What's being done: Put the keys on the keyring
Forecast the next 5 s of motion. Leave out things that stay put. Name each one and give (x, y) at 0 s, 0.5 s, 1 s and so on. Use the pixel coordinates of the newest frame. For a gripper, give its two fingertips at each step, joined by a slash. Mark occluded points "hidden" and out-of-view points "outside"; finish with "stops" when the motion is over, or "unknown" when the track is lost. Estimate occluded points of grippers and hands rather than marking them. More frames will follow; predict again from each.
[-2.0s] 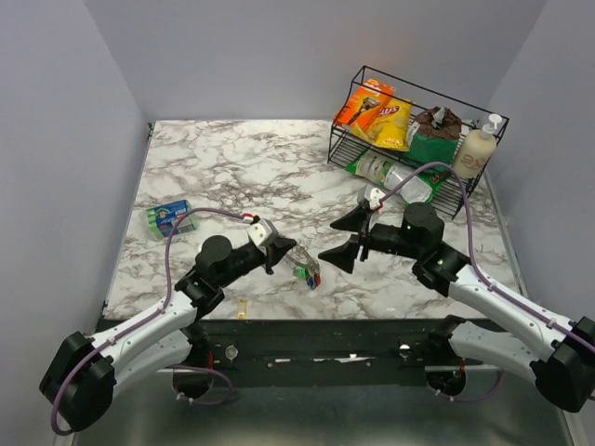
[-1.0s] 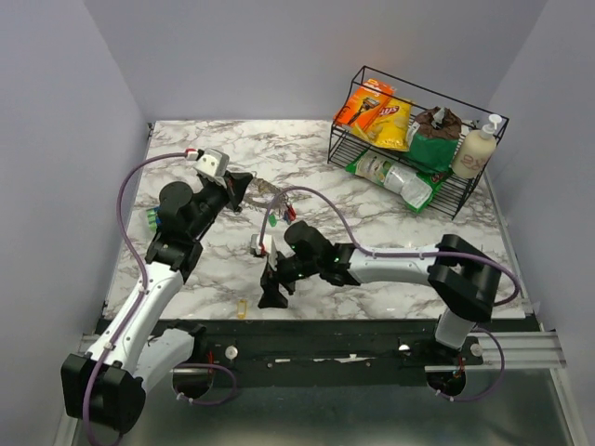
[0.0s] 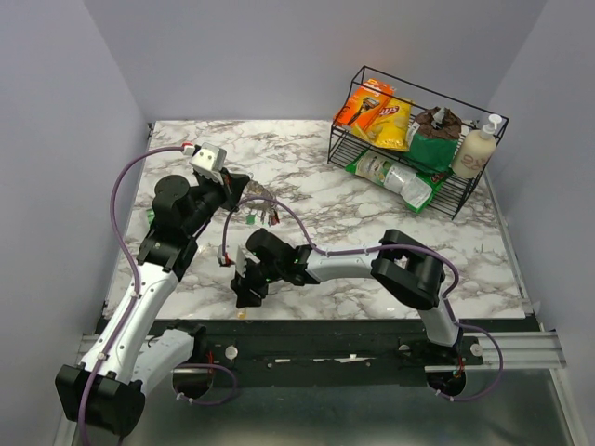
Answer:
large keyring with tagged keys: (260, 200) (260, 201) (264, 202) (260, 202) (268, 213) (291, 238) (298, 259) (297, 259) (302, 263) (304, 265) (305, 266)
key with yellow tag: (242, 307) (242, 307) (241, 304) (253, 298) (277, 279) (305, 255) (314, 250) (318, 252) (312, 254) stops
robot's left gripper: (248, 175)/(248, 175) (249, 176)/(249, 176) (249, 176)/(249, 176) (247, 175)/(247, 175) (254, 190)/(254, 190) (287, 218)/(287, 218) (300, 237)/(300, 237) (302, 240)/(302, 240) (305, 241)/(305, 241) (307, 243)/(307, 243) (309, 244)/(309, 244)
robot's right gripper: (237, 307)/(239, 292) (239, 303)/(242, 289) (241, 298)/(242, 294) (254, 291)/(254, 291) (282, 269)/(282, 269) (310, 246)/(310, 246) (320, 242)/(320, 242) (322, 243)/(322, 243) (313, 247)/(313, 247) stops

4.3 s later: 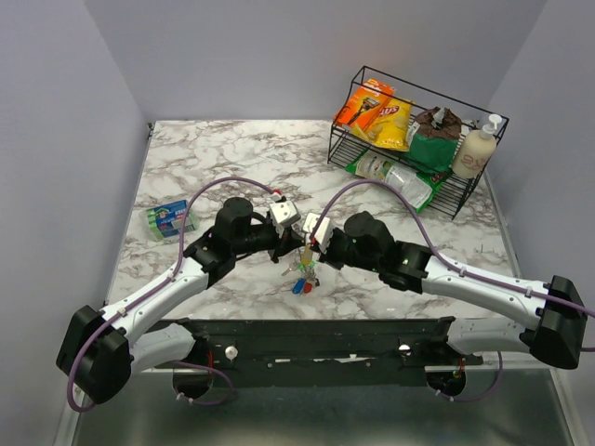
large keyring with tagged keys: (304, 265) (305, 266) (306, 266) (307, 266) (301, 261) (296, 258) (293, 258) stops
key with yellow tag: (308, 255) (308, 255) (309, 253) (311, 251) (319, 249) (319, 261) (310, 287) stops
robot's left gripper: (307, 242)/(307, 242) (308, 244)/(308, 244) (309, 244)/(309, 244) (307, 245)/(307, 245) (301, 240)/(301, 240) (292, 235)/(292, 235) (288, 234)/(288, 234) (283, 229)/(283, 229) stops
robot's right gripper: (311, 246)/(311, 246) (311, 246)/(311, 246) (312, 244)/(312, 244) (315, 240)/(315, 240) (323, 239)/(323, 239) (325, 253)/(325, 253) (314, 280)/(314, 280) (313, 283)/(319, 277) (320, 285)/(326, 281) (316, 284)/(320, 281) (315, 285)/(319, 282)

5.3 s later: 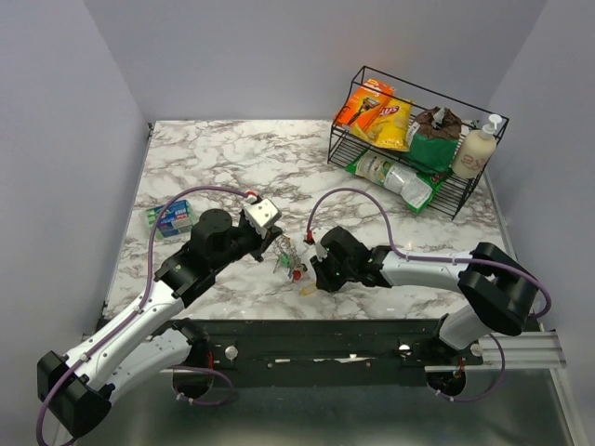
large keyring with tagged keys: (288, 256) (287, 260) (282, 267) (283, 279) (288, 285) (286, 282) (286, 281) (286, 280) (291, 278) (297, 275) (303, 275)
key with yellow tag: (310, 290) (310, 290) hidden hidden (294, 269) (290, 273) (288, 272) (288, 272) (294, 269) (300, 266) (307, 263)
robot's left gripper: (283, 230)/(283, 230) (282, 232)/(282, 232) (276, 238)/(276, 238) (281, 259)/(281, 259) (284, 264)/(284, 264) (284, 264)/(284, 264) (284, 264)/(284, 264) (283, 263)/(283, 263) (284, 260)/(284, 260) (291, 253)/(291, 253) (301, 254)/(301, 254)
robot's right gripper: (317, 286)/(319, 283) (318, 283)/(318, 283) (316, 270)/(316, 270) (306, 262)/(306, 262) (295, 263)/(295, 263) (289, 266)/(289, 266) (288, 264)/(288, 264) (287, 264)/(287, 264) (291, 272)/(290, 262) (308, 264)/(314, 230) (308, 264)/(309, 237)

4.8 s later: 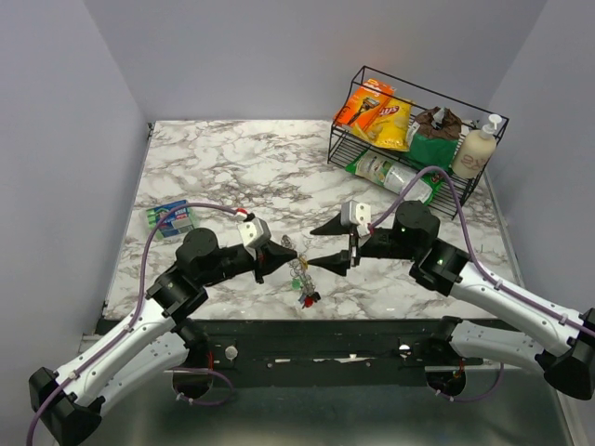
large keyring with tagged keys: (300, 273) (304, 275) (304, 275) (305, 276) (305, 274) (305, 273) (304, 275) (306, 280) stops
key with yellow tag: (303, 264) (310, 265) (310, 268) (311, 268) (310, 268) (309, 269) (311, 271) (312, 275) stops
robot's left gripper: (298, 254)/(298, 254) (304, 255)/(304, 255) (305, 257)/(305, 257) (305, 257)/(305, 257) (306, 257)/(306, 257) (304, 258)/(304, 260) (300, 250)/(304, 264) (302, 255)/(304, 268) (309, 264)/(309, 271) (310, 269)/(310, 269) (309, 266)/(309, 266)
robot's right gripper: (308, 260)/(310, 232) (308, 265)/(307, 242) (307, 258)/(307, 247) (307, 259)/(307, 254) (307, 257)/(307, 257) (308, 257)/(308, 257) (309, 257)/(309, 257) (311, 269)/(311, 269) (311, 270)/(311, 270) (311, 270)/(311, 270) (311, 267)/(311, 257)

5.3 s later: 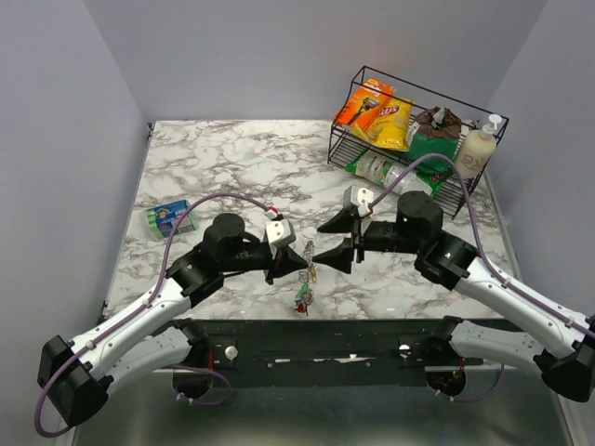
robot's right gripper: (313, 257)/(317, 229) (321, 245)/(329, 218) (325, 264)/(322, 235) (324, 268)/(319, 249) (322, 266)/(319, 251) (322, 266)/(318, 254) (322, 268)/(319, 259) (319, 265)/(318, 265) stops

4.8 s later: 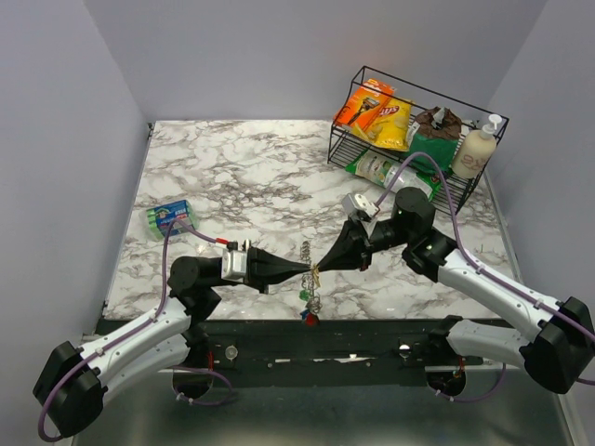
robot's right gripper: (317, 268)/(317, 268) (328, 278)/(321, 256) (325, 278)/(319, 257) (324, 274)/(319, 261) (321, 271)/(319, 266) (319, 269)/(319, 269) (322, 273)/(320, 267) (326, 278)/(320, 259) (323, 272)/(319, 262) (320, 267)/(320, 267) (318, 267)/(318, 267)

